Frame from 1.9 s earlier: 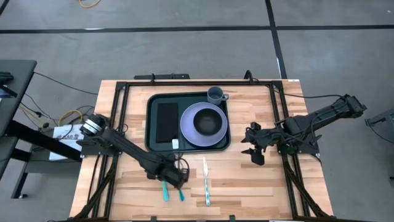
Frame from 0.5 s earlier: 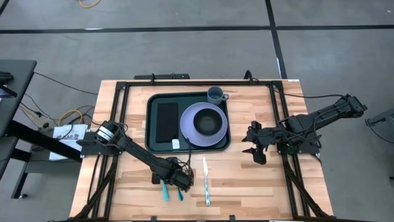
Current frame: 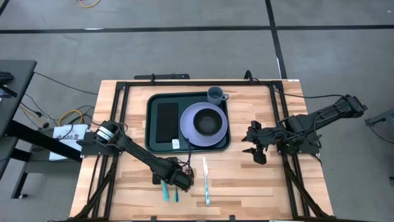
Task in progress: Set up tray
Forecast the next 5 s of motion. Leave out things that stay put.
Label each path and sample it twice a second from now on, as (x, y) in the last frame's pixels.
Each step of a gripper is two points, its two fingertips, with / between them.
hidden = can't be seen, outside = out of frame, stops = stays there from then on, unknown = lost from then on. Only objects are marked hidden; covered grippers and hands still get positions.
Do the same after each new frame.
iridescent fork with teal handle: (177, 183) (172, 168) (158, 128) (161, 122) stops
robot's left gripper: (179, 178)/(179, 178) (173, 165)/(173, 165) (158, 124)/(158, 124) (162, 120)/(162, 120) (162, 120)/(162, 120) (162, 119)/(163, 119) (159, 118)/(161, 119) (165, 135)/(167, 135) (158, 174)/(162, 173) (160, 182)/(166, 181) (160, 182)/(166, 182)
robot's right gripper: (243, 151)/(242, 142) (243, 151)/(242, 142) (241, 147)/(241, 138) (237, 141)/(237, 132) (235, 137)/(236, 128) (235, 136)/(236, 126) (235, 135)/(236, 126) (237, 136)/(238, 127) (237, 136)/(238, 127) (237, 136)/(238, 127) (238, 145)/(236, 136)

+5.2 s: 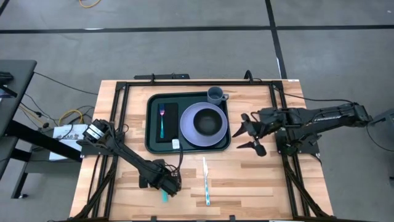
spoon with turquoise handle: (163, 180) (163, 180) (163, 180) (165, 173) (164, 148) (163, 125) (166, 121) stops
robot's left gripper: (161, 182)/(166, 182) (160, 182)/(165, 181) (162, 183)/(164, 183) (169, 179)/(170, 179) (167, 143)/(168, 143) (167, 122)/(168, 122) (167, 120)/(168, 120) (169, 122)/(170, 122) (166, 122)/(172, 121) (184, 120)/(190, 121) (203, 162)/(208, 163)
robot's right gripper: (237, 148)/(233, 138) (237, 147)/(233, 137) (237, 147)/(233, 137) (237, 147)/(233, 137) (236, 146)/(232, 137) (235, 144)/(232, 134) (233, 141)/(232, 131) (233, 140)/(232, 131) (233, 140)/(232, 130) (234, 140)/(233, 131) (237, 142)/(236, 133)

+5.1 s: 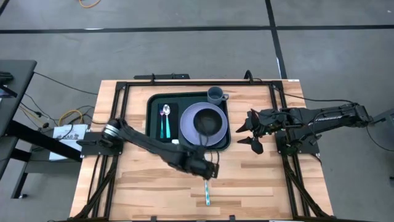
table knife with blue handle: (206, 181) (206, 181) (206, 181) (206, 181) (206, 181) (205, 181) (205, 181) (199, 177) (191, 172) (188, 170) (188, 170)
robot's left gripper: (203, 168)/(208, 169) (202, 179)/(208, 179) (206, 185)/(212, 186) (203, 187)/(209, 188) (199, 187)/(204, 187) (200, 187)/(201, 187) (201, 187)/(201, 187) (195, 181)/(195, 181) (191, 179)/(191, 179) (181, 176)/(186, 177) (179, 177)/(186, 180)

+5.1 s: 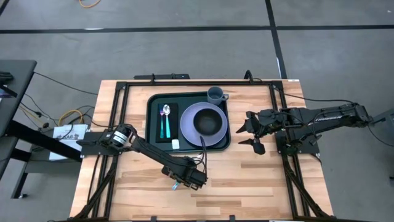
table knife with blue handle: (188, 170) (186, 176) (182, 175) (180, 145) (171, 127) (171, 116) (172, 118) stops
robot's left gripper: (179, 178)/(185, 182) (181, 192)/(181, 193) (174, 191)/(175, 191) (182, 153)/(183, 153) (170, 139)/(171, 139) (172, 124)/(173, 124) (175, 128)/(176, 128) (173, 128)/(177, 127) (177, 128)/(182, 128) (184, 121)/(190, 121) (183, 105)/(189, 106)
robot's right gripper: (238, 143)/(236, 134) (238, 143)/(236, 134) (238, 143)/(236, 134) (238, 143)/(236, 134) (239, 143)/(237, 134) (238, 142)/(237, 133) (238, 141)/(237, 132) (238, 141)/(237, 132) (243, 140)/(241, 130) (266, 128)/(262, 118) (269, 126)/(265, 115)

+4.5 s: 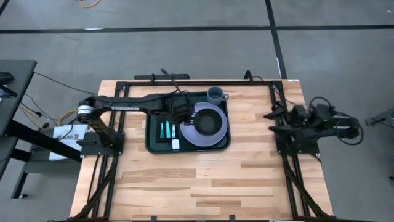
robot's left gripper: (184, 121)/(190, 121) (183, 105)/(189, 106) (185, 108)/(191, 110) (187, 120)/(192, 122) (197, 118)/(201, 123) (194, 149)/(194, 156) (173, 158)/(170, 164) (154, 152)/(150, 158) (149, 150)/(145, 157) (148, 146)/(146, 153) (152, 135)/(151, 142)
robot's right gripper: (266, 128)/(262, 118) (269, 126)/(265, 115) (250, 130)/(249, 121) (247, 137)/(246, 127) stops

